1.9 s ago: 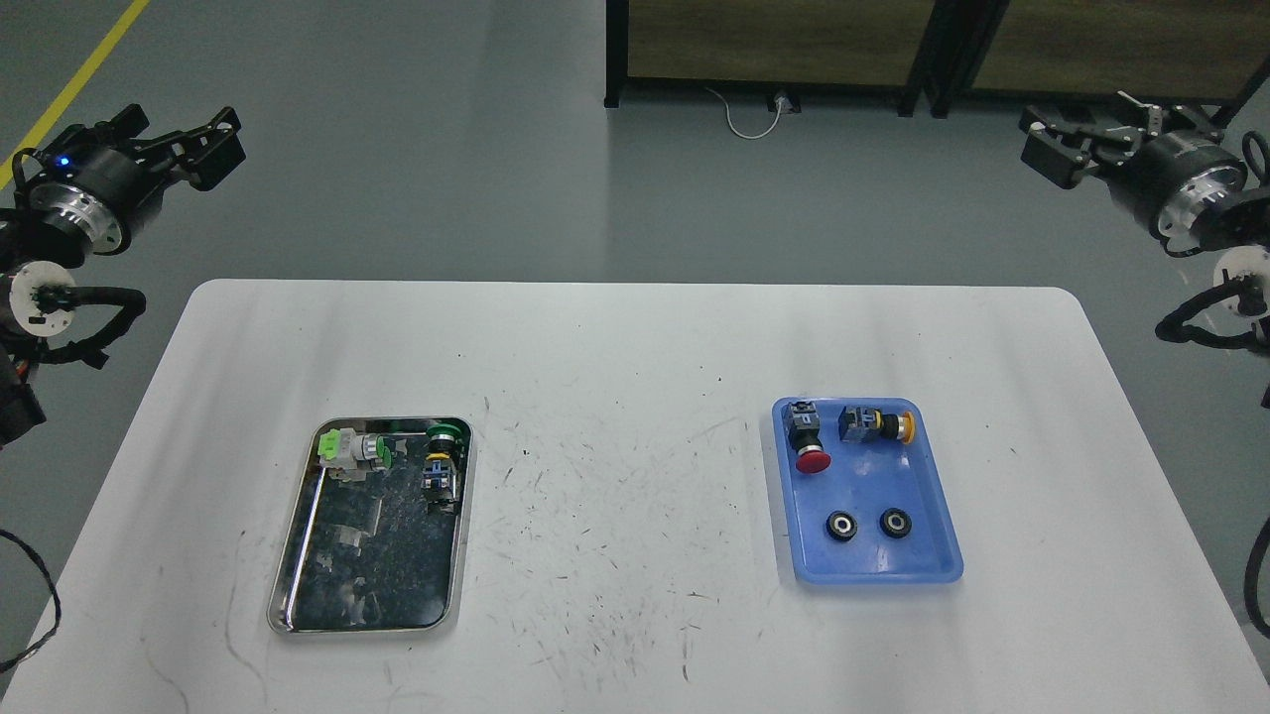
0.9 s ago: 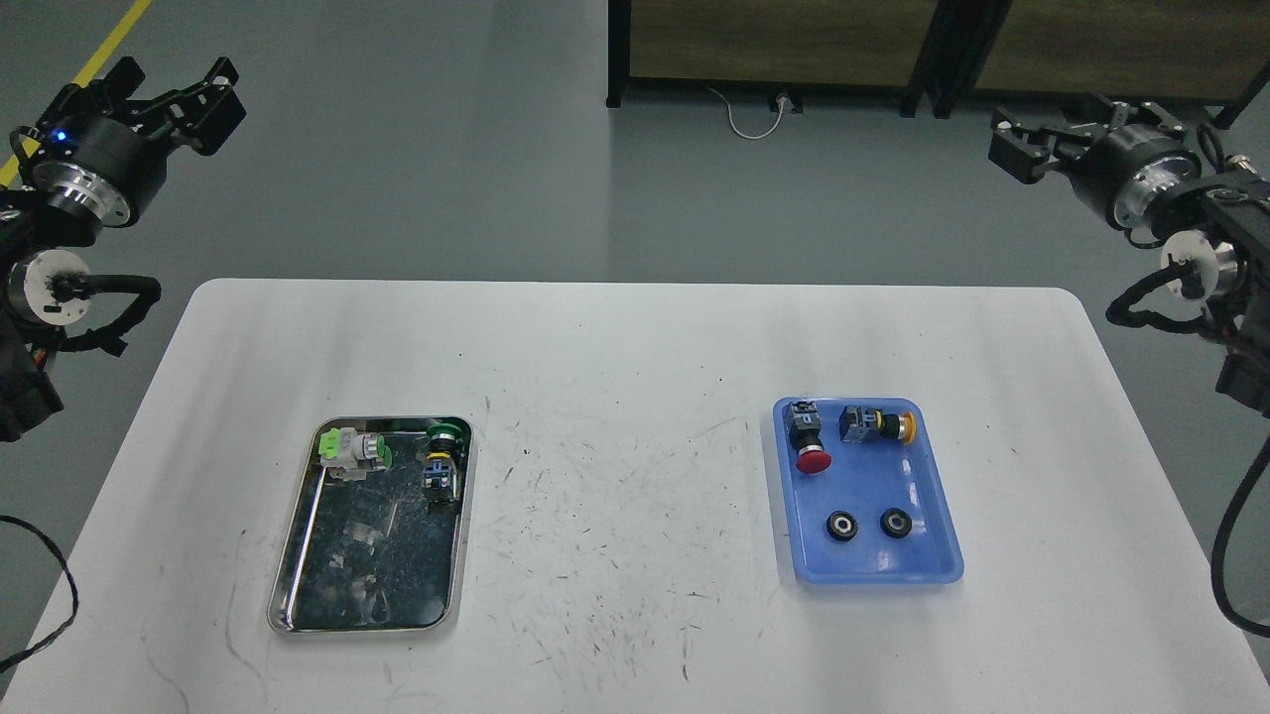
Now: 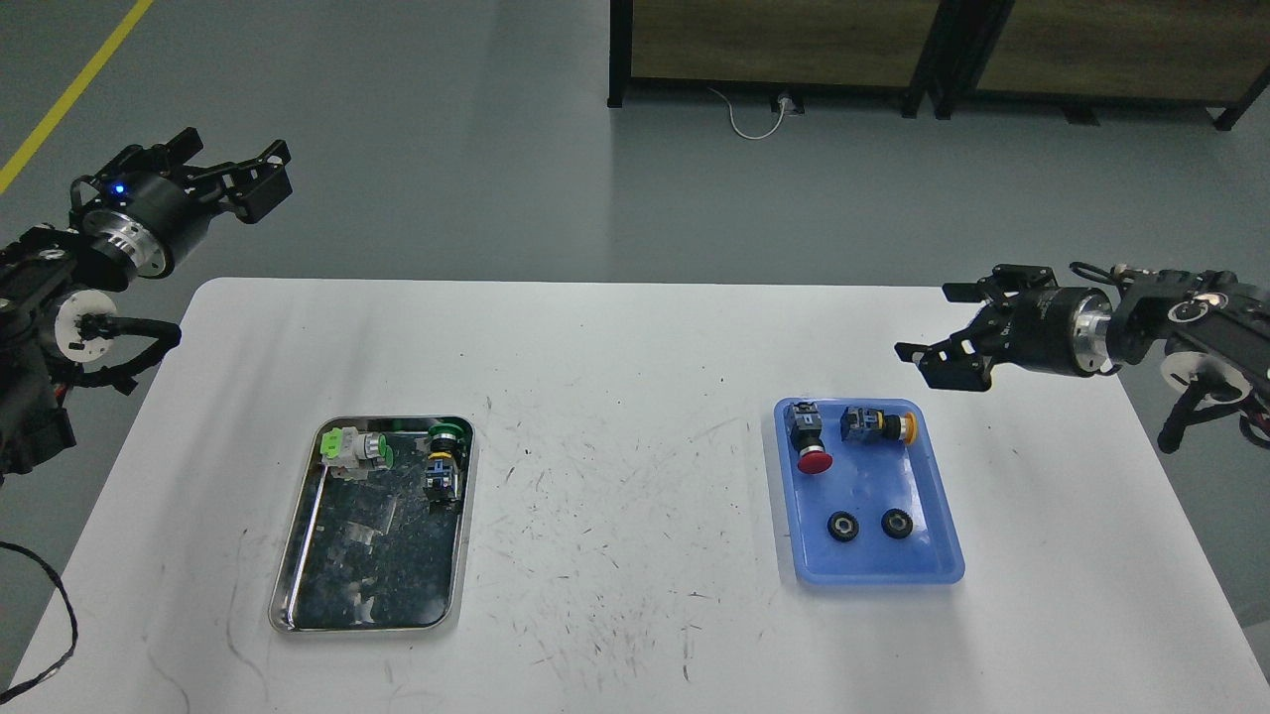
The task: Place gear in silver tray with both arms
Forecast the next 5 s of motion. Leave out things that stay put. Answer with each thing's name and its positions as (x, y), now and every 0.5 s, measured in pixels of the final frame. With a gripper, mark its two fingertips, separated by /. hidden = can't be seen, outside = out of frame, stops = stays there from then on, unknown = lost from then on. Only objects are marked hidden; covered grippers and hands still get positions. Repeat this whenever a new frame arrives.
robot's left gripper: (238, 117)/(261, 195) (251, 136)/(269, 213) (261, 144)/(278, 220) (262, 152)/(279, 227) (257, 157)/(273, 232) (264, 155)/(280, 230) (248, 156)/(265, 231) (248, 158)/(264, 233) (248, 158)/(264, 233) (243, 168)/(259, 242) (223, 183)/(239, 257)
robot's right gripper: (915, 269)/(944, 329) (935, 321)/(975, 375) (955, 355)/(990, 415) (909, 405)/(958, 453) (915, 379)/(960, 430) (897, 383)/(933, 441) (881, 298)/(905, 363) (920, 143)/(925, 218) (814, 252)/(832, 317) (884, 405)/(934, 456) (865, 489)/(922, 529)

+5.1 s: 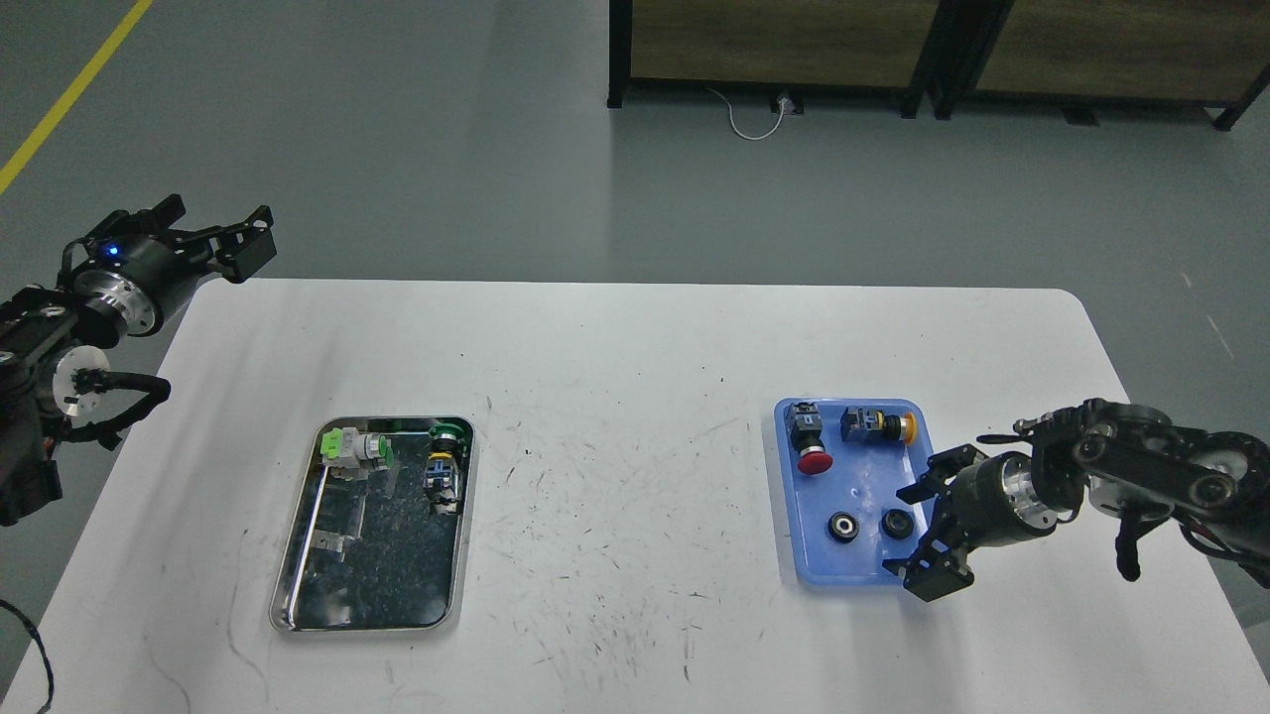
small black gear: (897, 524) (897, 524) (897, 524) (896, 524) (886, 513) (814, 424) (661, 467) (587, 515) (587, 518) (585, 508) (580, 494)
robot's left gripper: (221, 184)/(238, 258) (214, 183)/(231, 257) (207, 182)/(224, 256) (205, 182)/(223, 256) (204, 183)/(222, 257) (206, 181)/(223, 255) (214, 187)/(230, 261) (209, 190)/(225, 264) (203, 202)/(218, 275) (174, 199)/(191, 274) (167, 201)/(184, 275)
robot's right gripper: (864, 496)/(921, 534) (868, 488)/(921, 526) (871, 486)/(919, 520) (878, 496)/(907, 516) (883, 498)/(901, 510) (825, 395)/(843, 408) (642, 424)/(664, 431) (554, 499)/(583, 501) (554, 492)/(604, 498) (550, 476)/(614, 488) (569, 471)/(574, 472)

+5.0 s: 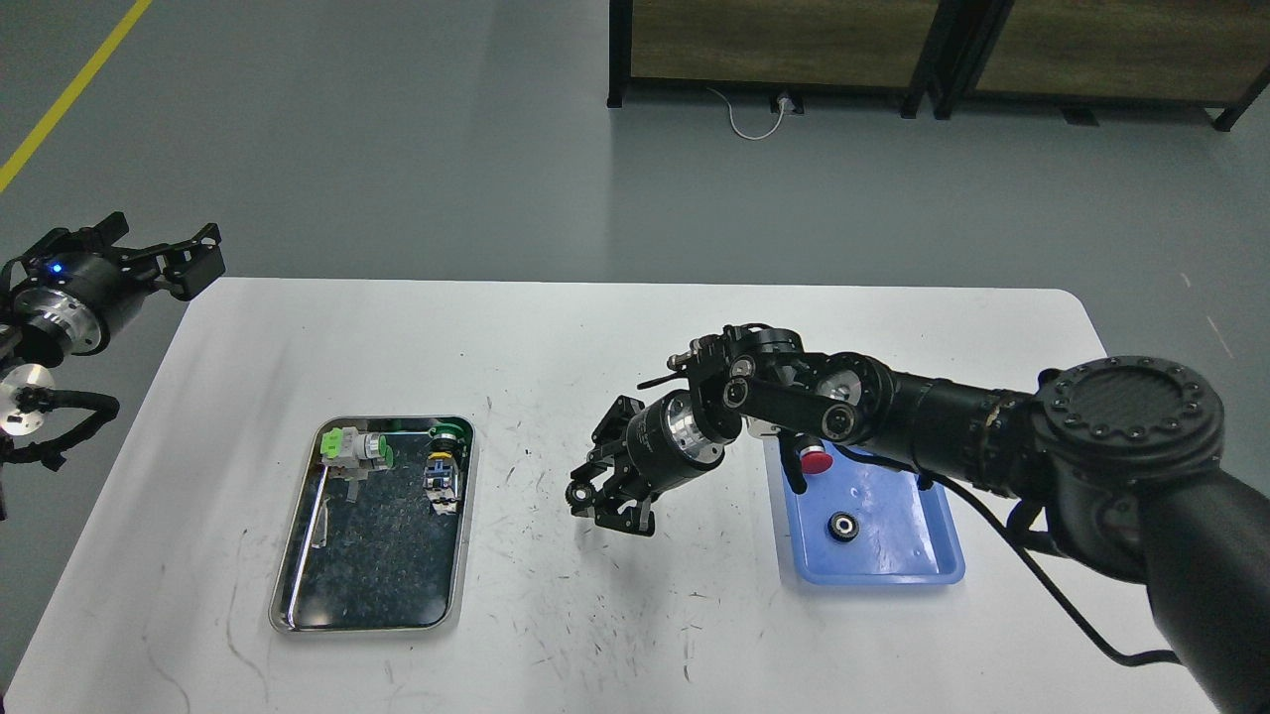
small black gear: (579, 494) (574, 512) (560, 517) (558, 518) (558, 518) (558, 518) (558, 518) (558, 518) (558, 518) (544, 500) (517, 465)
robot's left gripper: (167, 201)/(184, 276) (167, 205)/(183, 279) (141, 175)/(165, 249) (247, 121)/(269, 193) (482, 233)/(465, 293) (625, 451)/(590, 495) (581, 501)/(548, 542) (570, 503)/(541, 536) (573, 507)/(548, 535) (573, 510)/(557, 528) (574, 514)/(562, 528)
robot's right gripper: (570, 471)/(574, 472) (544, 460)/(612, 481) (580, 422)/(646, 447) (836, 202)/(874, 261) (1071, 37)/(1067, 124) (1094, 51)/(1090, 137) (1094, 57)/(1090, 142) (1087, 68)/(1084, 152) stops

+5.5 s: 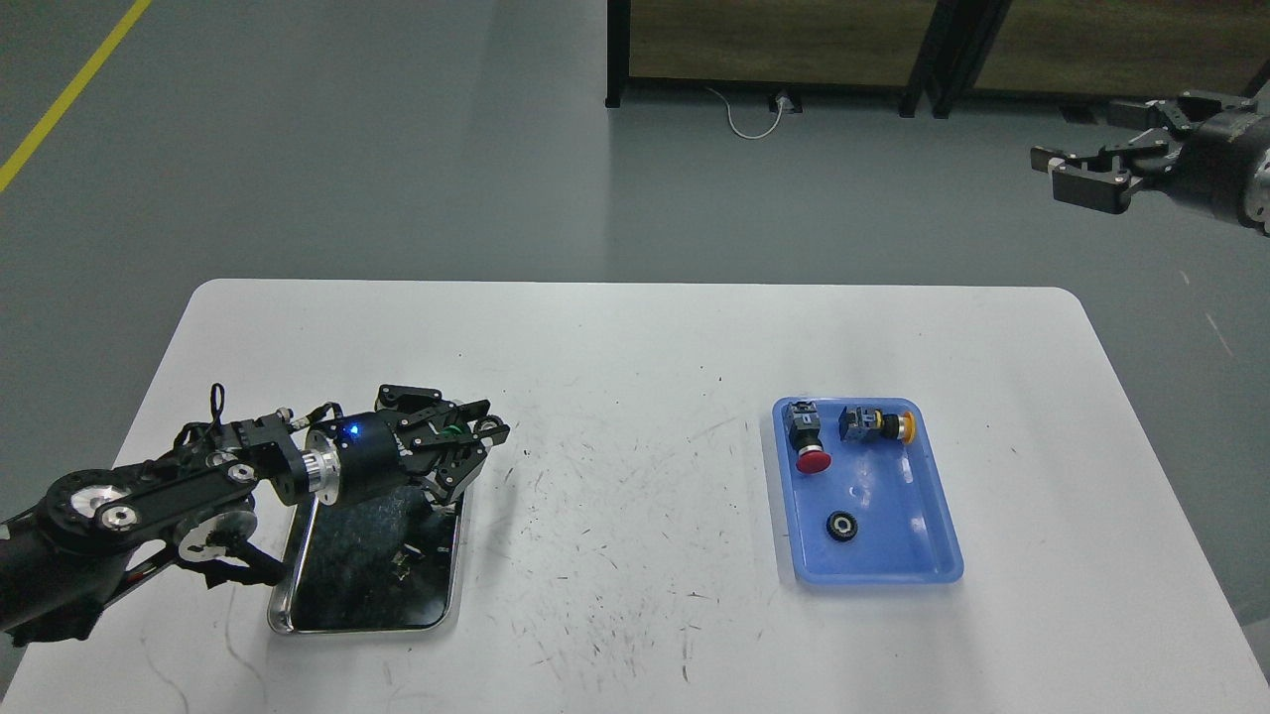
small black gear: (488, 428) (422, 496) (386, 551) (369, 573) stops
robot's left gripper: (500, 425)/(491, 442) (368, 524)/(357, 542) (379, 552)/(365, 577) (376, 521)/(345, 581) (257, 301)/(253, 374) (201, 215)/(205, 294) stops
robot's right gripper: (1089, 73)/(1088, 156) (1037, 92)/(1042, 171) (999, 114)/(1009, 189) (982, 118)/(993, 192) (847, 237)/(882, 297) (824, 405)/(879, 445) (816, 477)/(877, 504) (816, 491)/(876, 519) (801, 497)/(850, 518) (813, 502)/(841, 513) (829, 490)/(840, 496)

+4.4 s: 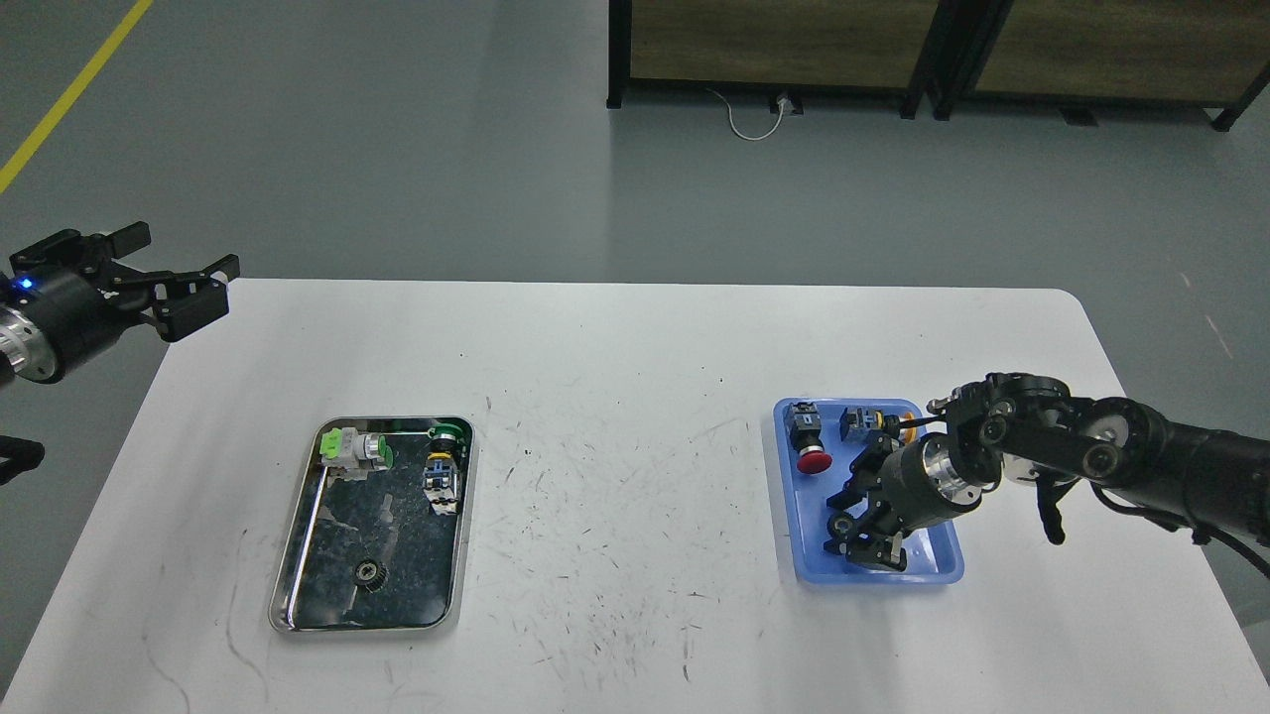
small black gear: (841, 526) (845, 522) (806, 431) (710, 462) (642, 508) (609, 531) stops
robot's left gripper: (198, 221)/(202, 300) (196, 222)/(199, 300) (197, 224)/(200, 302) (209, 229)/(210, 306) (212, 236)/(212, 313) (225, 246)/(224, 321) (379, 286)/(370, 352) (573, 452)/(551, 507) (632, 492)/(606, 538) (634, 512)/(606, 551) (630, 520)/(611, 545)
robot's right gripper: (812, 501)/(843, 514) (825, 498)/(837, 503) (799, 410)/(811, 416) (642, 459)/(657, 459) (574, 497)/(620, 497) (595, 433)/(652, 446) (918, 128)/(936, 191) (1103, 20)/(1089, 103) (1107, 35)/(1095, 116) stops

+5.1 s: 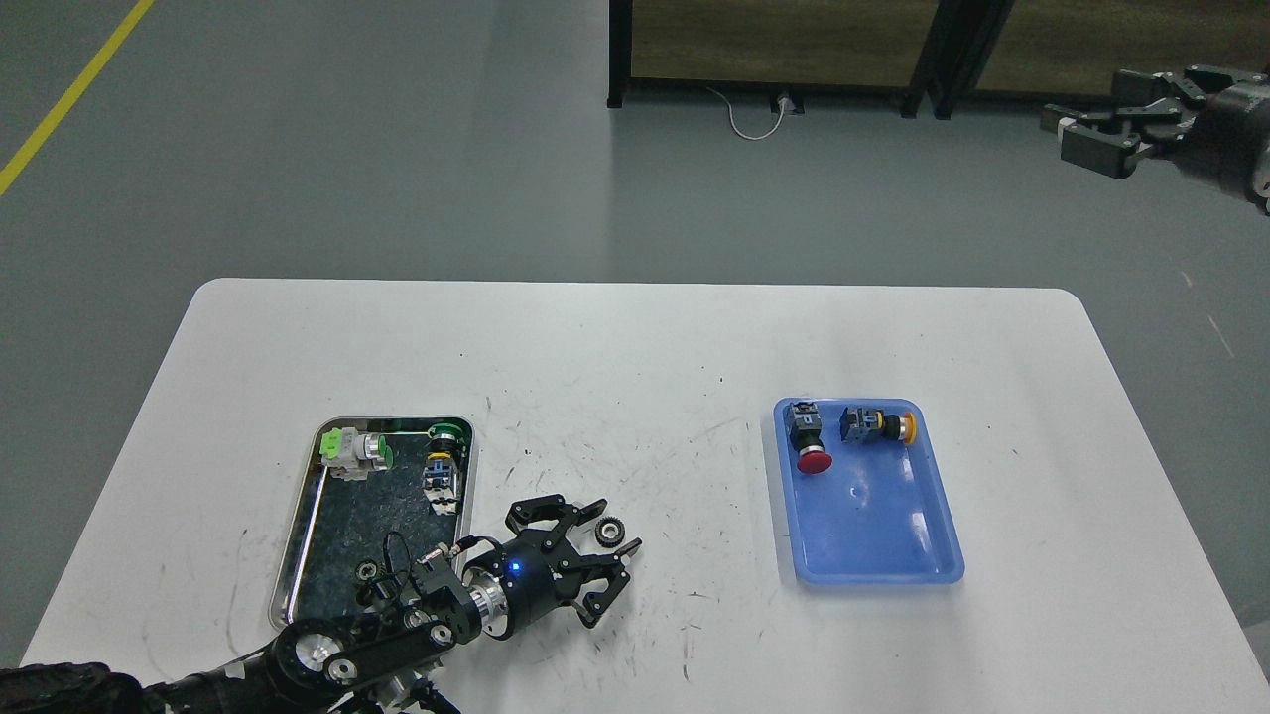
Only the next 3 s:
small black gear: (609, 532) (516, 527) (422, 522) (364, 524) stops
robot's left gripper: (630, 523)/(612, 546) (629, 523)/(621, 533) (448, 445)/(441, 459) (375, 512)/(367, 528) (374, 497)/(353, 547) (259, 298)/(262, 369) (191, 25)/(209, 120)
robot's right gripper: (1105, 40)/(1093, 120) (1112, 45)/(1100, 125) (1096, 45)/(1084, 125) (1076, 50)/(1065, 129) (1075, 52)/(1065, 130) (1109, 21)/(1090, 110) outside/(1070, 77)

